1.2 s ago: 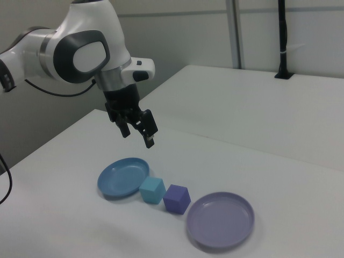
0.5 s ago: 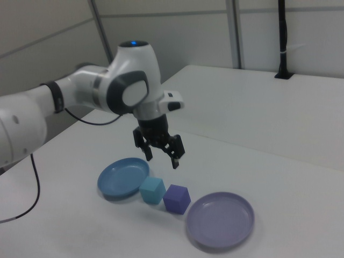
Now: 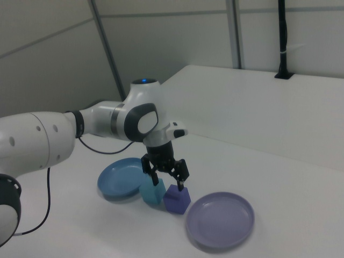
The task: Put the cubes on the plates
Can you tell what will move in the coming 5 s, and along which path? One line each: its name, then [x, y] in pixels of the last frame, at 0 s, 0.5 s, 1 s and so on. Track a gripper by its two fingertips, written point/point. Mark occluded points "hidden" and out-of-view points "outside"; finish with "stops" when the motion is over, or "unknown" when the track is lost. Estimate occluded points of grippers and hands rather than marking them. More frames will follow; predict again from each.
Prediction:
purple cube: [177, 199] [177, 199] [177, 199] [179, 199] [182, 198] [185, 194] [188, 190] [199, 199] [210, 209] [219, 217] [219, 217]
gripper: [181, 190]/[158, 186] [185, 195]/[163, 191] [186, 197]/[168, 194] [183, 197]/[170, 195] [187, 195]/[173, 193] [190, 205]/[168, 202] [193, 194]/[179, 190] [218, 210]/[204, 204] [226, 212]/[203, 202] [184, 186]/[164, 179] [163, 192]/[144, 187]

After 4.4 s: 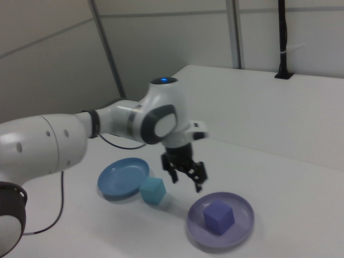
light blue cube: [153, 190] [154, 191] [155, 191] [156, 192] [137, 180] [117, 167] [120, 169] [123, 171] stops
gripper: [200, 192]/[178, 184] [163, 187]/[144, 182] [163, 195]/[144, 191] [162, 195]/[149, 192] [151, 172]/[139, 169] [123, 170]/[112, 168] [126, 172]/[112, 169] [126, 160]/[110, 155] [133, 152]/[114, 144] [151, 169]/[132, 159] [157, 165]/[137, 153]

